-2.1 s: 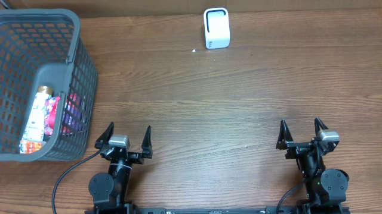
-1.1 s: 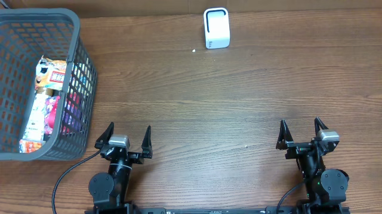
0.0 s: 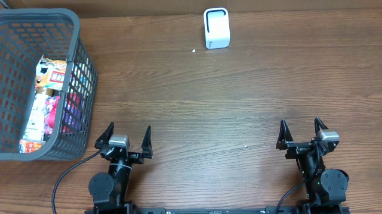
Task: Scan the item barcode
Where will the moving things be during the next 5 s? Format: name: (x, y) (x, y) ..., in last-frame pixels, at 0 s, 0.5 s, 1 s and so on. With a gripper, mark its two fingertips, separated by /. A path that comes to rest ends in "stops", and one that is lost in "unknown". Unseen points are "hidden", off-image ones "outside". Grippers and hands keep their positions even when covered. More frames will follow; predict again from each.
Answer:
robot's left gripper: (115, 124)/(146, 127) (115, 124)/(146, 127) (115, 124)/(146, 127) (115, 124)/(146, 127) (115, 124)/(146, 127) (115, 124)/(146, 127) (129, 117)/(158, 131) (91, 107)/(135, 118) (57, 50)/(99, 43) outside/(0, 56) (8, 109)/(26, 79)

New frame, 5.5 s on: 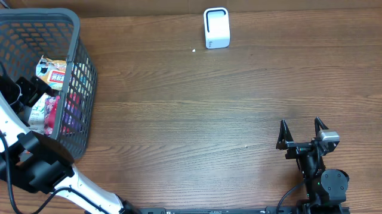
robot's left gripper: (31, 125)/(53, 99) (29, 127)/(52, 102) (38, 124)/(59, 101) (50, 128)/(63, 113) (56, 119)/(56, 119) (21, 98)/(27, 91) (45, 133)/(65, 110) (57, 122)/(57, 122) (20, 89)/(21, 88) (42, 117)/(58, 98) (51, 119)/(59, 109)

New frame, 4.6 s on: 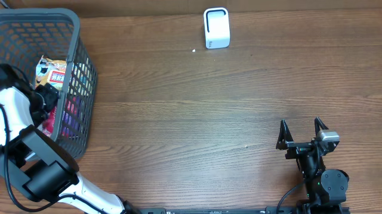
pink and purple Carefree pack: (61, 118) (60, 119) (61, 122) (61, 122) (61, 124) (51, 114) (35, 79) (69, 61) (161, 86) (204, 108) (209, 113)
robot's left gripper: (46, 119)/(62, 101) (54, 115)/(55, 113) (30, 97)/(30, 97) (37, 122)/(55, 98) (54, 130)/(63, 114) (54, 122)/(55, 119) (3, 70)/(5, 67) (83, 16)/(86, 13) (190, 64)/(193, 64) (188, 84)/(215, 82) (123, 51)/(154, 40)

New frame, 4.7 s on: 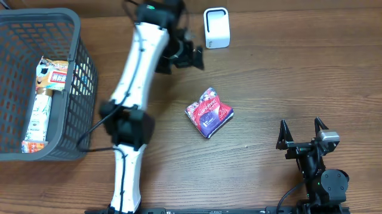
robot's left gripper: (172, 73)/(201, 68) (92, 51)/(125, 36) outside/(3, 64) (28, 94)/(41, 66) (31, 98)/(46, 70) (30, 100)/(48, 73) (39, 90)/(57, 65) (59, 96)/(72, 72) (70, 88)/(81, 65) (74, 87)/(78, 79) (76, 85)/(76, 85)

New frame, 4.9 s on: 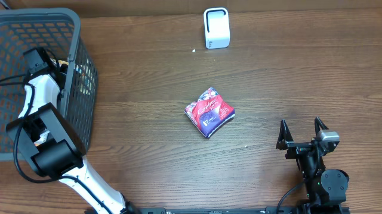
yellow snack bag: (62, 75) (43, 55) (50, 72) (63, 98) (67, 108) (68, 110) (64, 101) (55, 76) (41, 34) (124, 64) (184, 86)
robot's left gripper: (77, 84)/(78, 84) (43, 63)/(43, 63) (41, 41)/(41, 41) (20, 94)/(34, 72) (59, 121)/(79, 105) (65, 121)/(88, 106) (74, 113)/(75, 113) (66, 81)/(66, 81) (43, 29)/(43, 29) (180, 65)/(180, 65) (170, 88)/(191, 89)

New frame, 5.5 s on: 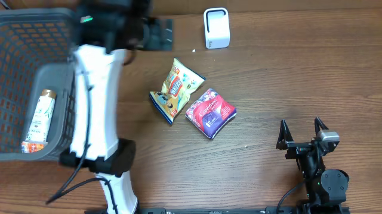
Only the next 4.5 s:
white tube with gold cap: (42, 117) (42, 117) (42, 117) (42, 114) (42, 111) (41, 111) (41, 111) (44, 112) (49, 115) (54, 117)
robot's left gripper: (134, 42)/(169, 40) outside/(38, 35) (10, 97)/(43, 79) (41, 110)/(70, 100) (31, 109)/(61, 100) (19, 109)/(47, 92) (37, 102)/(63, 89) (36, 110)/(63, 99) (52, 115)/(72, 107) (60, 116)/(69, 112)

